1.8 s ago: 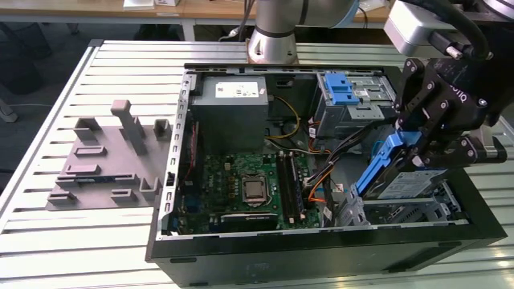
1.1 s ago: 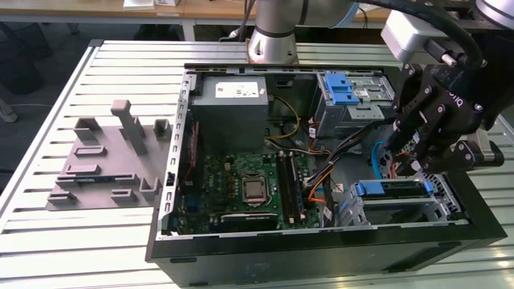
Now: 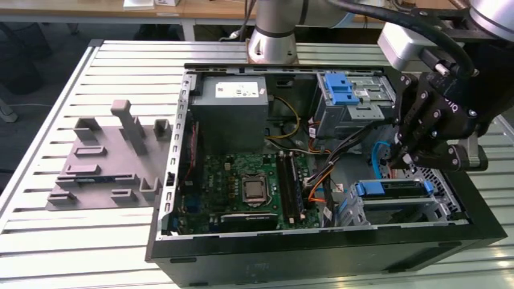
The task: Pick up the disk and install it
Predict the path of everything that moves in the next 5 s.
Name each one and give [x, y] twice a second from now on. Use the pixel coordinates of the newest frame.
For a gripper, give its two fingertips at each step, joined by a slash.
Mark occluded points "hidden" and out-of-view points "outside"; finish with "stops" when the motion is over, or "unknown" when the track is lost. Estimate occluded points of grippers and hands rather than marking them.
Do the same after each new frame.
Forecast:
gripper: [395, 157]/[400, 167] [396, 164]/[396, 164] [394, 166]/[395, 166] [393, 167]/[393, 167] [392, 168]/[392, 168] [392, 169]/[392, 169] [392, 169]/[393, 169] [396, 168]/[396, 169] [402, 166]/[402, 167] [409, 165]/[409, 165] [415, 164]/[415, 165]

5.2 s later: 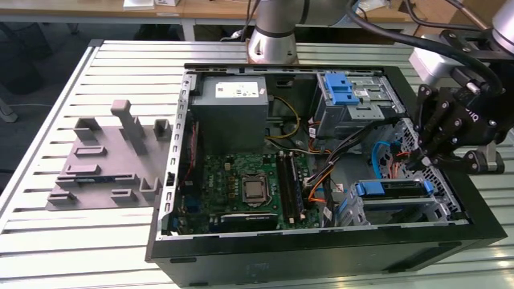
gripper: [416, 164]/[416, 165] [416, 164]/[416, 165] [415, 162]/[415, 162] [414, 158]/[415, 158] [416, 154]/[416, 155] [418, 153]/[419, 153] [419, 148]/[421, 153] stops

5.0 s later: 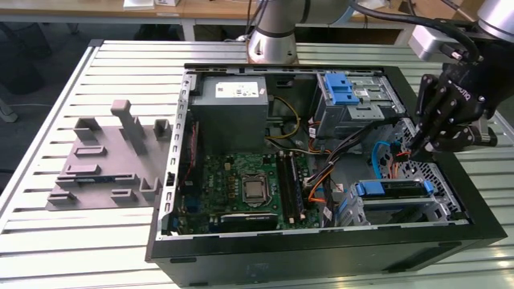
gripper: [417, 147]/[421, 155] [417, 148]/[421, 156] [419, 150]/[420, 154] [419, 151]/[421, 155] [419, 151]/[421, 155] [419, 150]/[424, 157] [420, 151]/[425, 158] [421, 154]/[423, 157] [421, 154]/[423, 157] [418, 155]/[420, 159] [419, 158]/[421, 161]

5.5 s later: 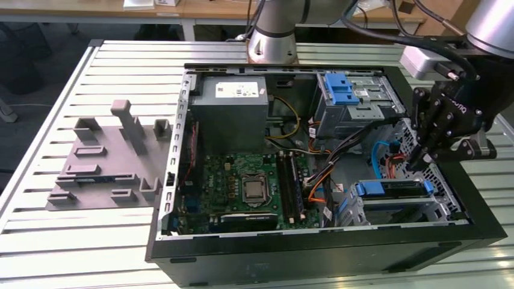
gripper: [418, 161]/[420, 164] [417, 165]/[419, 169] [416, 166]/[418, 169] [415, 168]/[417, 171] [414, 168]/[416, 171] [414, 168]/[416, 172] [414, 172]/[417, 175] [413, 172]/[415, 176] [413, 175]/[415, 179] stops

